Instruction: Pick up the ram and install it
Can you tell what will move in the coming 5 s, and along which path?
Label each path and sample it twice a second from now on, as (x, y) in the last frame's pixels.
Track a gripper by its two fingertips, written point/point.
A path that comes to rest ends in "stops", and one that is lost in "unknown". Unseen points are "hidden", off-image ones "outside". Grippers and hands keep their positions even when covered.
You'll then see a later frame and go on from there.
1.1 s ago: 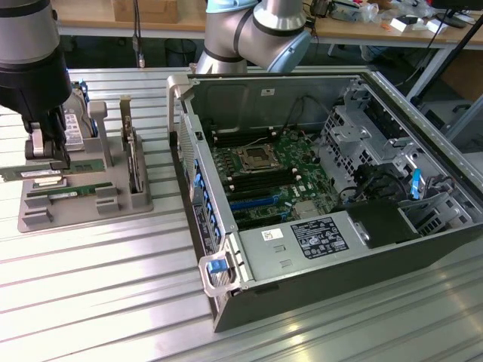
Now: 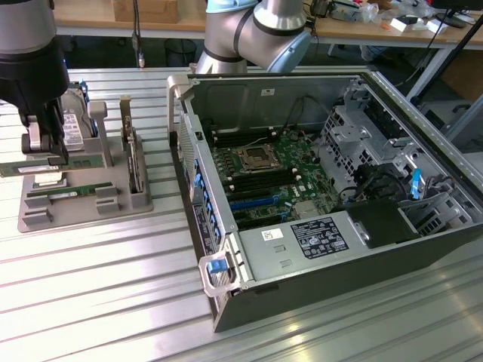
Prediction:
green RAM stick: (50, 165) (49, 163) (48, 160) (48, 157) (47, 155) (46, 153) (45, 150) (44, 148) (43, 146) (43, 145) (42, 143)
gripper: (60, 161)/(60, 162) (59, 159)/(59, 160) (58, 157)/(58, 158) (57, 153)/(57, 155) (56, 150)/(56, 151) (55, 148)/(54, 149) (54, 146)/(54, 147) (53, 144)/(53, 145) (52, 142)/(52, 144) stops

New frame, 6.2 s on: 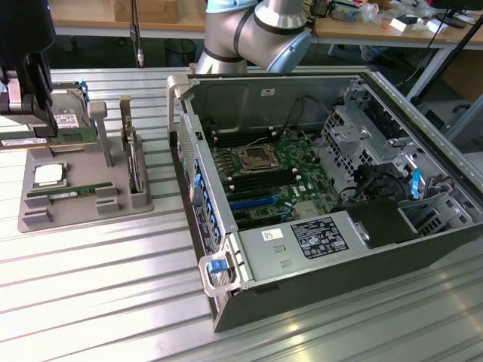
green RAM stick: (39, 138) (38, 135) (37, 132) (36, 130) (35, 128) (34, 126) (34, 124) (38, 123) (50, 122) (60, 121) (70, 121)
gripper: (48, 133)/(48, 134) (47, 131)/(47, 132) (46, 127)/(46, 129) (45, 125)/(45, 126) (44, 123)/(44, 124) (43, 120)/(43, 121) (42, 118)/(42, 119) (47, 118)/(47, 119) (58, 117)/(57, 118) (70, 116)/(70, 117) (81, 115)/(81, 117)

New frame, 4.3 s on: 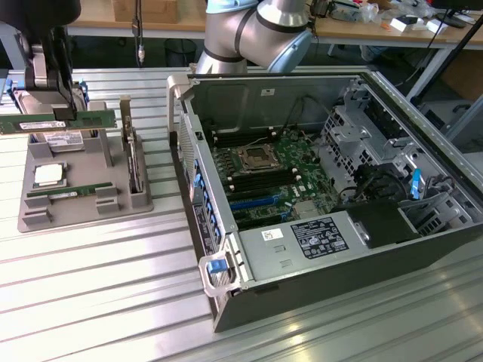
green RAM stick: (57, 121) (66, 121) (76, 120) (85, 120) (93, 119) (100, 119) (107, 118) (115, 118) (122, 117) (130, 117) (139, 116)
gripper: (65, 117)/(65, 118) (77, 116)/(77, 117) (87, 115)/(87, 116) (97, 115)/(97, 116) (106, 114)/(106, 115) (113, 114)/(113, 115) (119, 113)/(119, 114) (126, 113)/(126, 114) (133, 112)/(134, 113) (142, 112)/(142, 113) (150, 111)/(151, 112)

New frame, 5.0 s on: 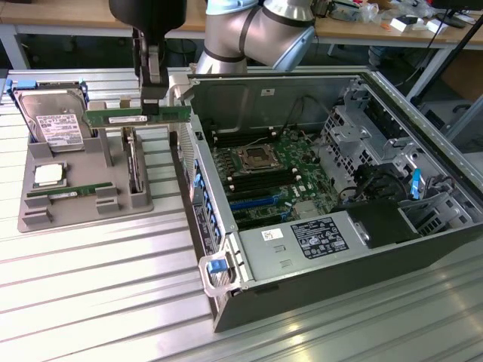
green RAM stick: (139, 116) (147, 116) (154, 115) (158, 115) (163, 115) (168, 115) (173, 114) (177, 114) (181, 114) (185, 113) (190, 113)
gripper: (150, 111)/(151, 112) (158, 111)/(158, 112) (164, 110)/(164, 111) (168, 110)/(169, 111) (172, 110)/(173, 111) (178, 109)/(178, 111) (182, 109)/(182, 110) (187, 109)/(187, 110) (191, 109)/(191, 110) (195, 108)/(195, 109) (199, 108)/(199, 109)

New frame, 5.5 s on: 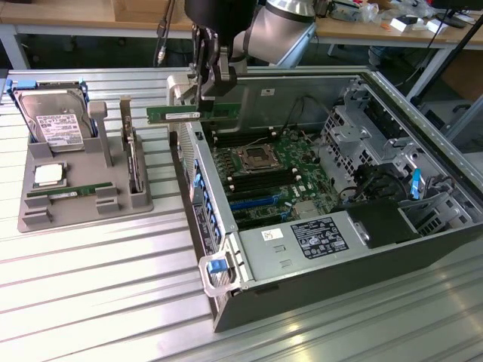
green RAM stick: (195, 113) (201, 113) (207, 112) (214, 112) (221, 111) (228, 111) (235, 110) (241, 110) (247, 110) (254, 109) (261, 109)
gripper: (204, 108)/(204, 109) (210, 108)/(210, 109) (215, 107)/(216, 108) (222, 107)/(223, 108) (229, 106)/(229, 107) (236, 106)/(237, 107) (243, 105)/(243, 106) (251, 105)/(251, 106) (257, 105)/(258, 106) (265, 104)/(265, 105) (269, 104)/(270, 105)

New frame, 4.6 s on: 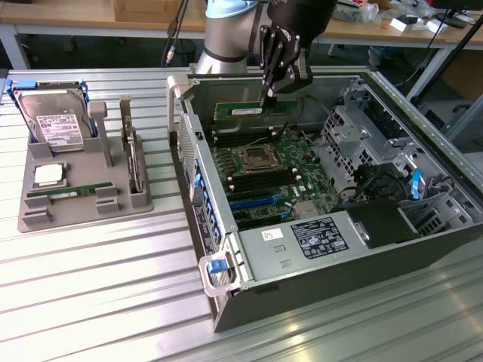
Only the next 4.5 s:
green RAM stick: (255, 109) (262, 109) (268, 108) (273, 108) (281, 107) (286, 107) (291, 107) (297, 107) (302, 107) (306, 106)
gripper: (266, 104)/(266, 105) (271, 104)/(271, 105) (277, 103)/(278, 104) (283, 103)/(284, 104) (290, 103)/(291, 104) (296, 102)/(296, 103) (301, 102)/(301, 103) (307, 102)/(308, 103) (313, 101)/(313, 102) (317, 101)/(318, 102)

